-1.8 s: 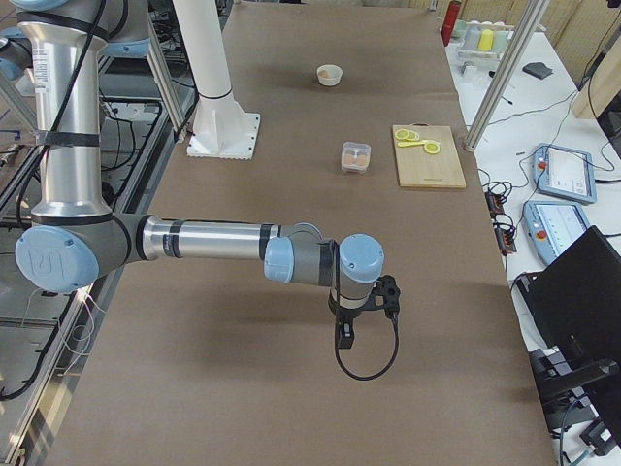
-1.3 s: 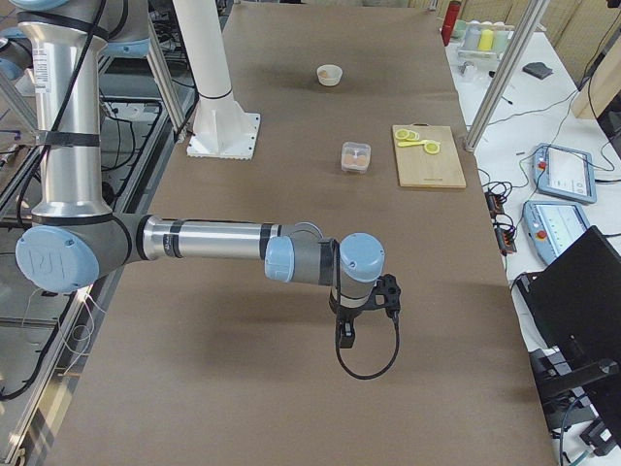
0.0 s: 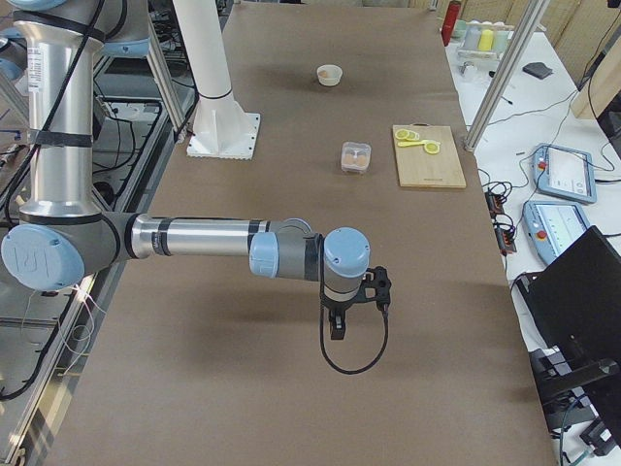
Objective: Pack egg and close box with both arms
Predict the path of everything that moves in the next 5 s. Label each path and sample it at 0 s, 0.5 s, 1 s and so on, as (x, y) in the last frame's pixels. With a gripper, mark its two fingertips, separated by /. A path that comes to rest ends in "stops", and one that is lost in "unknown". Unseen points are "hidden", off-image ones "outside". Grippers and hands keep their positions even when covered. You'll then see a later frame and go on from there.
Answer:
robot's left gripper: outside outside (342, 14)/(349, 20) (335, 43)/(346, 50) (326, 64)/(336, 70) (323, 69)/(333, 75) (321, 72)/(331, 78) (320, 73)/(330, 79) (320, 75)/(329, 81) stops
robot's right gripper: (333, 296)/(335, 332) (334, 289)/(336, 324) (334, 286)/(337, 321) (334, 286)/(336, 321) (334, 285)/(337, 320) stops

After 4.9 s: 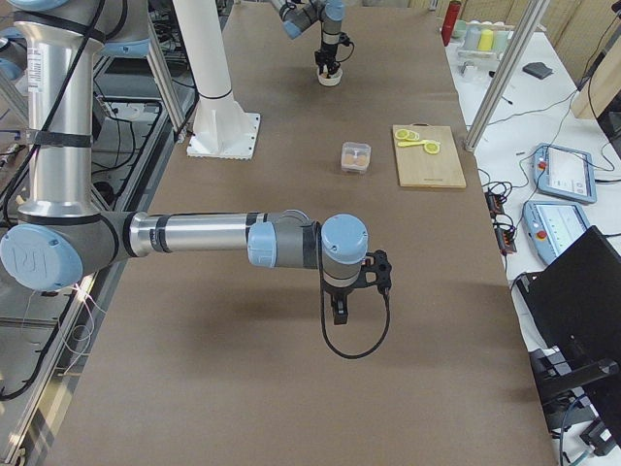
brown egg: (324, 75) (325, 73) (331, 73) (350, 78) (369, 83) (369, 100) (364, 120) (358, 132) (353, 137) (350, 140) (351, 142)
robot's left gripper: (320, 77)/(327, 83) (320, 78)/(327, 83) (325, 71)/(331, 76) (350, 60)/(355, 63) (370, 80)/(371, 83) (374, 109)/(371, 112) (369, 126)/(364, 130) (360, 134)/(354, 139) (355, 138)/(349, 143) (353, 142)/(346, 148) (352, 145)/(346, 151)

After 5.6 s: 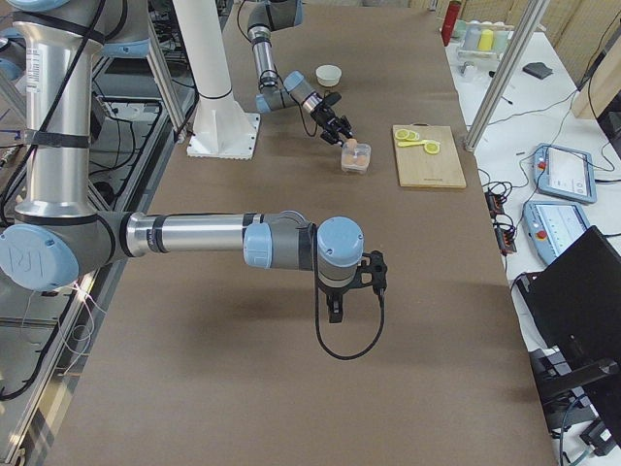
robot's left gripper: (353, 145)/(347, 151) (355, 140)/(343, 151) (366, 131)/(358, 139) (379, 102)/(379, 102) (377, 48)/(378, 49) (366, 10)/(365, 18) outside/(353, 4) stops
robot's right gripper: (331, 278)/(334, 313) (332, 278)/(334, 313) (332, 278)/(335, 313) (336, 275)/(340, 309) (346, 268)/(351, 302) (362, 252)/(368, 285) (375, 218)/(380, 247) (366, 184)/(367, 199) (357, 173)/(357, 173) (358, 165)/(358, 165) (361, 152)/(361, 152)

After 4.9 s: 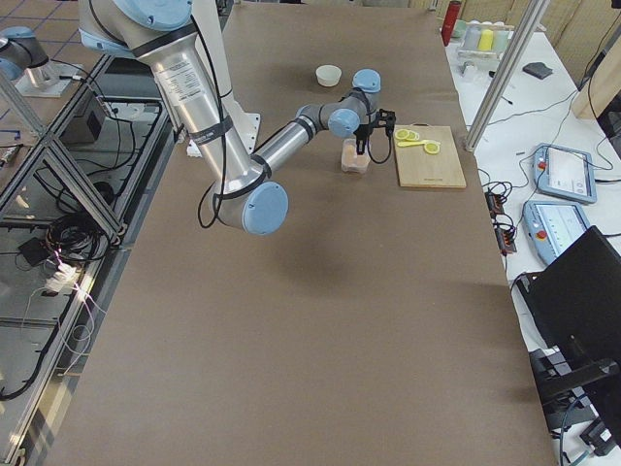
robot's right gripper: (360, 155)/(360, 155) (365, 145)/(365, 145) (379, 158)/(379, 158) (383, 215)/(383, 215) (369, 284)/(369, 284) (359, 315)/(359, 315) (356, 311)/(359, 321) (355, 298)/(362, 330) stops

